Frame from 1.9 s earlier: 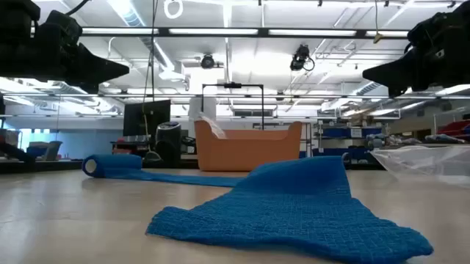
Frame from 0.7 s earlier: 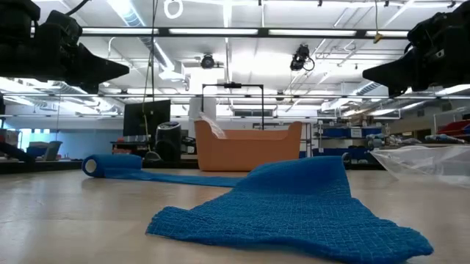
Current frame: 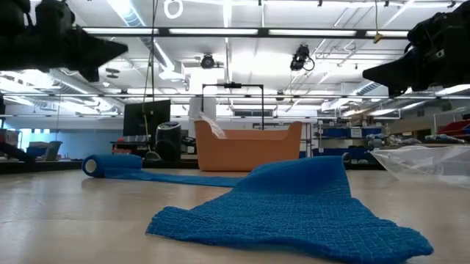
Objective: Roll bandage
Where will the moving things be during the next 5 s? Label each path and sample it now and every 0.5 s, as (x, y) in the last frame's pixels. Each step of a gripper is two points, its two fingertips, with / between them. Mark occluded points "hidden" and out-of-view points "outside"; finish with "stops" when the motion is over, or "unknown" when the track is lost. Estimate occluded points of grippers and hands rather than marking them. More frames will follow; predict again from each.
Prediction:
blue bandage roll: (273, 199) (273, 199) (273, 199) (273, 199) (273, 199) (273, 199) (275, 199) (286, 197) (325, 150) (274, 171) (251, 182)
robot's left gripper: (128, 48)/(128, 47) (120, 29)/(119, 27) outside (164, 35)/(159, 32) (140, 99)/(101, 88) (205, 182)/(173, 193) (179, 204)/(160, 211) (198, 190)/(197, 191) (342, 44)/(342, 44) (378, 41)/(378, 41) (365, 68)/(367, 66)

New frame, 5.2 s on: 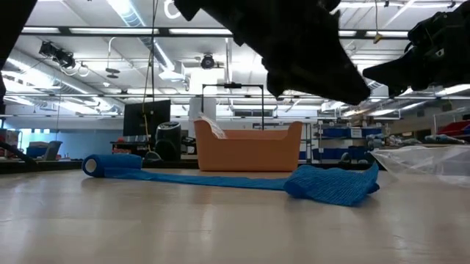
robot's left gripper: (361, 100)/(369, 95) (360, 112)/(377, 104) (374, 87)/(387, 74) (369, 127)/(390, 122) (360, 159)/(383, 157) (368, 165)/(391, 163) (376, 168)/(378, 167) (422, 101)/(422, 101) (359, 79)/(359, 79) (294, 17)/(294, 17) (217, 58)/(217, 58)
robot's right gripper: (363, 75)/(362, 75) (363, 75)/(362, 75) (362, 67)/(362, 68) (363, 52)/(362, 52) (363, 52)/(362, 52) (363, 52)/(362, 53) (363, 52)/(362, 53) (363, 48)/(363, 48) (368, 43)/(367, 43) (374, 47)/(372, 48) (378, 96)/(363, 98)

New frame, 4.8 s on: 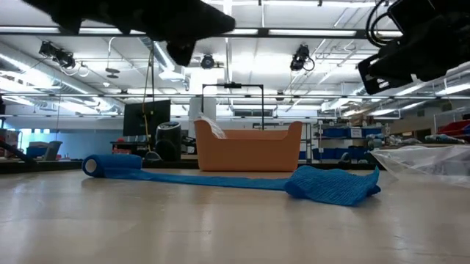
blue bandage roll: (252, 182) (252, 182) (253, 182) (267, 182) (280, 182) (290, 183) (284, 185) (279, 186) stops
robot's left gripper: (233, 23)/(233, 23) (209, 81)/(209, 80) (206, 89)/(206, 89) (204, 92)/(204, 92) (203, 90)/(203, 90) (205, 69)/(205, 69) (205, 67)/(205, 67) (155, 104)/(155, 104) (75, 121)/(75, 121) (65, 154)/(68, 156) (76, 163)/(82, 167)
robot's right gripper: (377, 67)/(368, 71) (383, 146)/(366, 145) (375, 179)/(362, 175) (419, 152)/(418, 152) outside outside outside outside (394, 154)/(375, 153) (319, 135)/(306, 132) (299, 134)/(289, 131)

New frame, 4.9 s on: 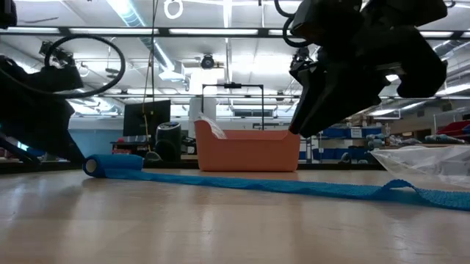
blue bandage roll: (279, 186) (281, 186) (280, 183) (274, 175) (276, 181) (278, 186) stops
robot's left gripper: (77, 160)/(83, 163) (85, 172)/(93, 174) (110, 148)/(111, 148) (142, 81)/(142, 81) (147, 68)/(147, 68) (128, 84)/(128, 84) (91, 146)/(91, 146) (80, 156)/(85, 153) (78, 164)/(95, 154) (88, 165)/(106, 154) (92, 171)/(109, 159)
robot's right gripper: (302, 134)/(292, 131) (283, 129)/(276, 127) (266, 120)/(262, 118) (257, 77)/(256, 79) (270, 55)/(269, 61) (276, 64)/(275, 70) (280, 71)/(278, 77) stops

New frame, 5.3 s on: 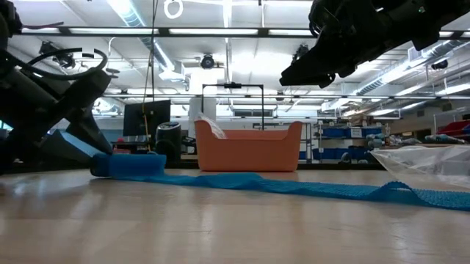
blue bandage roll: (280, 186) (280, 186) (282, 186) (261, 159) (253, 141) (259, 129) (261, 127) stops
robot's left gripper: (95, 166)/(111, 154) (97, 166)/(112, 156) (101, 163)/(109, 157) (141, 82)/(142, 82) (164, 26)/(165, 26) outside outside outside stops
robot's right gripper: (283, 77)/(280, 82) (283, 76)/(280, 82) (284, 75)/(281, 81) (273, 47)/(271, 58) (257, 1)/(253, 15) outside/(254, 13) outside/(264, 12) outside/(261, 15) (270, 7)/(264, 25) outside/(262, 8) (270, 3)/(263, 21)

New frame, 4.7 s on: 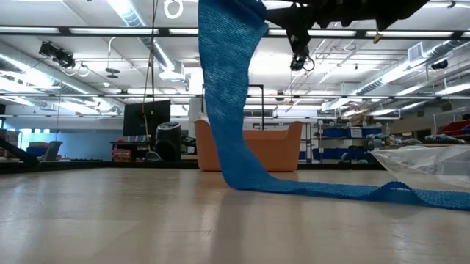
blue bandage roll: (262, 127) (263, 127) (265, 125) (268, 122) (273, 120) (284, 120) (296, 120) (289, 118) (285, 119) stops
robot's left gripper: outside outside outside outside (198, 15)/(202, 14) (212, 56)/(215, 58) (214, 23)/(214, 22) (210, 5)/outside (218, 24)/(217, 13) (225, 16)/(223, 5) (226, 13)/outside
robot's right gripper: outside/(263, 13) outside/(262, 17) outside/(262, 0) outside outside (276, 6)/(276, 6) (291, 1)/(290, 2) (276, 4)/(276, 5) (277, 7)/(276, 7) stops

